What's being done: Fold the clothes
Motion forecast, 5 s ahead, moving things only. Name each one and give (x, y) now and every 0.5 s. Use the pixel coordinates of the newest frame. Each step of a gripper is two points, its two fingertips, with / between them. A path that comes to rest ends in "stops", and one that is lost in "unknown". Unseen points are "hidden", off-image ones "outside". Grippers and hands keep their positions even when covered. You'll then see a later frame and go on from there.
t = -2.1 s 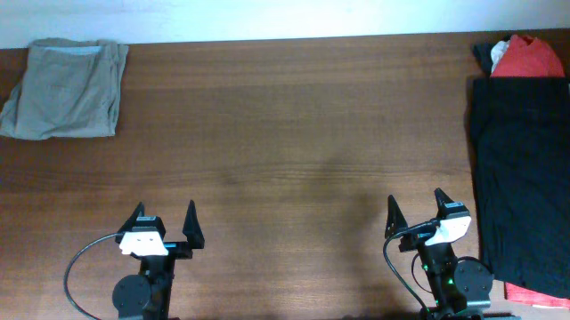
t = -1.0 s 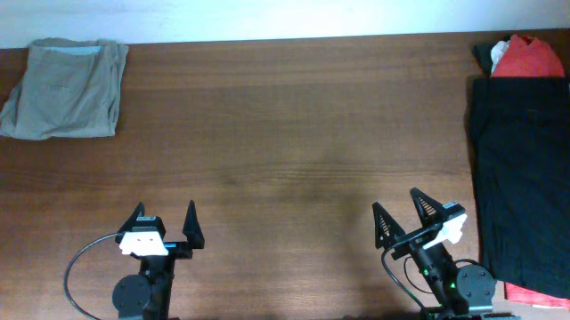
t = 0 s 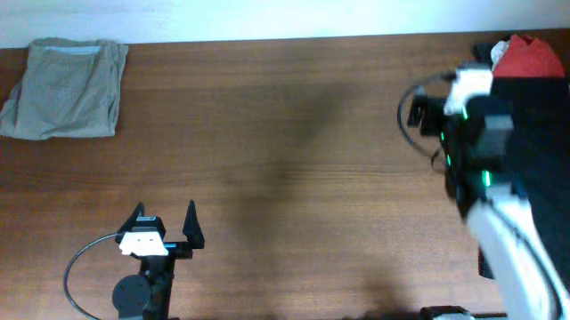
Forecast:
black shorts: (525, 183) (525, 183) (525, 183) (525, 183) (525, 183) (522, 181) (519, 179) (515, 178) (514, 178) (382, 144) (290, 142)
robot's right gripper: (420, 88)/(472, 90) (448, 100)/(492, 96) (460, 110)/(497, 98) (469, 110)/(498, 102) (487, 111)/(487, 111) (511, 97)/(512, 97) (478, 66)/(478, 66) (539, 88)/(539, 88) (501, 91)/(501, 91) (289, 81)/(289, 81) (187, 117)/(194, 114)

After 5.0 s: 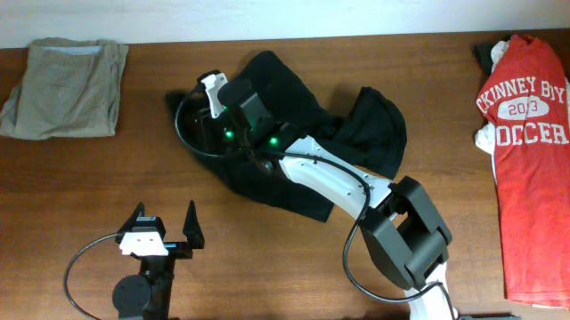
black shorts: (285, 142) (271, 146) (270, 146) (272, 146) (274, 146) (278, 147) (294, 154) (296, 155) (296, 155) (296, 155) (289, 163)
robot's left gripper: (144, 204)/(191, 201) (144, 204)/(191, 201) (144, 204)/(191, 201) (144, 204)/(191, 201) (144, 204)/(191, 201) (145, 202)/(192, 201) (167, 194)/(211, 201) (161, 173)/(203, 170) (167, 184)/(204, 179) (187, 179)/(198, 178) (182, 159)/(182, 159)
robot's right gripper: (186, 118)/(196, 113) (309, 87)/(344, 94) (339, 147)/(383, 153) (308, 197)/(337, 200) (315, 208)/(343, 217) (339, 223)/(339, 223) (372, 215)/(373, 215) (369, 206)/(371, 207) (369, 206)/(371, 207) (369, 206)/(371, 206) (384, 184)/(384, 184)

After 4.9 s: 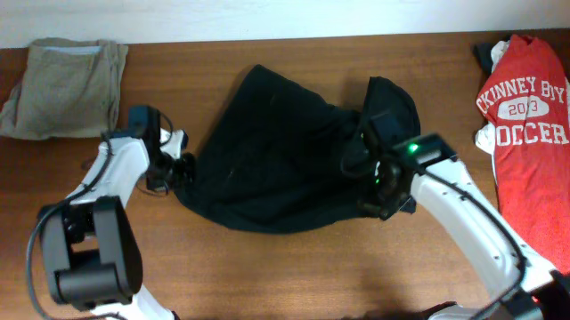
black shorts: (296, 157) (272, 178) (295, 195) (282, 175) (273, 175) (268, 190) (265, 196) stops
robot's left gripper: (192, 183)/(192, 183) (145, 133)/(145, 133) (103, 155)/(103, 155) (138, 103)/(138, 103) (151, 117)/(151, 117) (150, 147)/(150, 147) (156, 182)/(156, 182) (146, 197)/(169, 191) (146, 192)/(170, 185) (143, 189)/(173, 181) (143, 188)/(173, 180)
robot's right gripper: (375, 205)/(376, 205) (420, 142)/(420, 142) (534, 149)/(534, 149) (420, 67)/(420, 67) (374, 99)/(374, 99) (373, 153)/(373, 153) (367, 207)/(367, 207) (333, 233)/(369, 227) (363, 171)/(389, 172) (354, 183)/(376, 181) (367, 180)/(370, 179)

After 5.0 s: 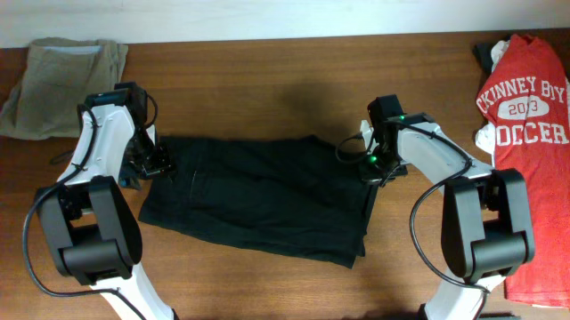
black shorts: (265, 197) (267, 196) (274, 198) (274, 198) (274, 198) (274, 204) (274, 205) (278, 203) (286, 198) (291, 195) (291, 195)
robot's left gripper: (143, 188)/(173, 180) (143, 188)/(173, 180) (142, 190)/(174, 181) (144, 188)/(172, 181) (146, 186)/(174, 178) (145, 184)/(168, 178) (129, 189)/(148, 183) (196, 177)/(197, 176) (182, 194)/(183, 193) (155, 164)/(156, 164) (223, 146)/(223, 146)
robot's right gripper: (367, 180)/(370, 179) (383, 160)/(383, 160) (394, 164)/(404, 164) (349, 216)/(379, 214) (348, 255)/(376, 256) (364, 264)/(365, 264) (348, 283)/(380, 282) (362, 200)/(372, 200) (378, 186)/(381, 187) (405, 148)/(414, 150) (366, 234)/(366, 234)

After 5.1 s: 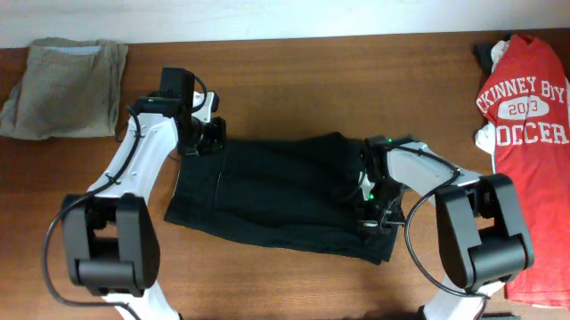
black shorts: (291, 195) (295, 196) (301, 190) (301, 190) (287, 187) (252, 178) (248, 174) (275, 174) (280, 175) (282, 175) (291, 171)
robot's left gripper: (223, 145)/(223, 145) (178, 163)/(178, 163) (162, 171)/(196, 153) (164, 185)/(195, 169) (211, 184)/(212, 183) (137, 171)/(137, 171) (195, 129)/(195, 129) (269, 139)/(269, 139) (289, 162)/(320, 168) (287, 127)/(296, 128) (326, 140)/(333, 141)
robot's right gripper: (366, 241)/(366, 241) (374, 244)/(374, 244) (394, 150)/(433, 164) (424, 132)/(463, 149) stops

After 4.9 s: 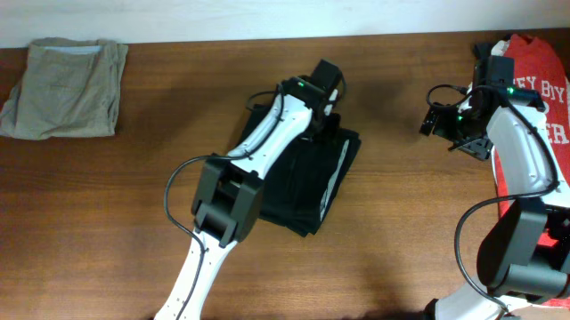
black shorts: (290, 171) (295, 171) (295, 171) (301, 180) (301, 180) (304, 181) (183, 101) (113, 63) (98, 55) (91, 65) (84, 76)
robot's left gripper: (321, 135)/(328, 136) (302, 128)/(328, 133) (304, 207)/(318, 211) (293, 143)/(330, 155) (238, 163)/(265, 159) (268, 167)/(268, 167) (143, 90)/(143, 90) (84, 49)/(84, 49) (70, 35)/(70, 35) (57, 66)/(57, 66) (27, 83)/(55, 77)

